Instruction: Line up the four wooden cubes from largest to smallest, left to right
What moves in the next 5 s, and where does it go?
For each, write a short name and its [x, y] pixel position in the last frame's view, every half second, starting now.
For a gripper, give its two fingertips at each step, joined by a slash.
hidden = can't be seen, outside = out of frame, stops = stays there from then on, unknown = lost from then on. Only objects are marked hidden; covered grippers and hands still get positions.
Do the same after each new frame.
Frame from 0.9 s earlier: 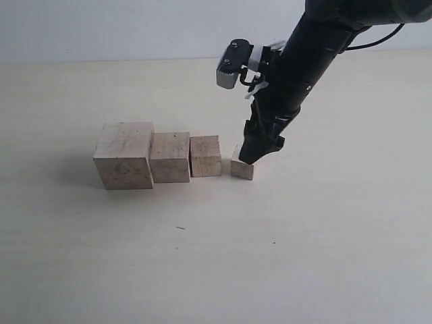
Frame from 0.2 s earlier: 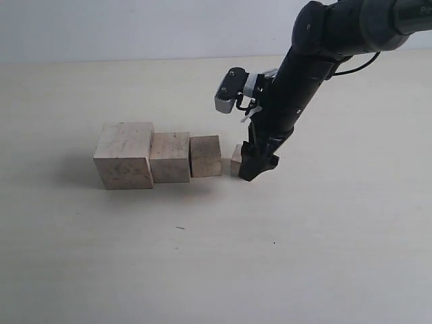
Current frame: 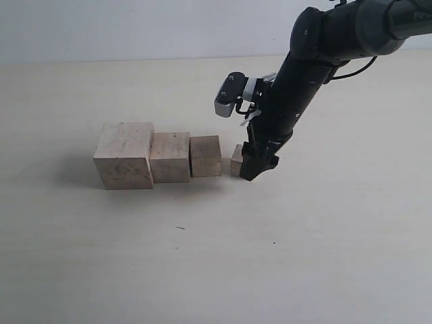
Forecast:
largest wooden cube: [124, 156] [124, 156] [121, 156] [117, 156] stops
second-largest wooden cube: [170, 157] [170, 157] [167, 157] [163, 157] stops
third-largest darker wooden cube: [206, 156] [206, 156] [202, 156] [197, 156] stops
smallest wooden cube: [244, 162] [242, 159] [232, 155] [224, 156] stops
robot's right gripper: [244, 178]/[253, 150] [244, 168]/[251, 149] [239, 164]/[237, 142] [229, 170]/[227, 148] [225, 172]/[226, 149] [225, 170]/[229, 141] [237, 156]/[245, 122] [246, 147]/[253, 130] [250, 148]/[250, 148] [242, 149]/[242, 149] [239, 162]/[239, 162]

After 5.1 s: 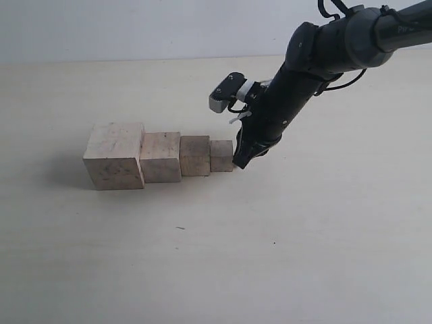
robot's right gripper: [238, 162]/[238, 161] [264, 147]/[264, 147] [262, 54]/[262, 54] [265, 80]/[265, 80] [313, 12]/[313, 12] outside outside outside outside stops

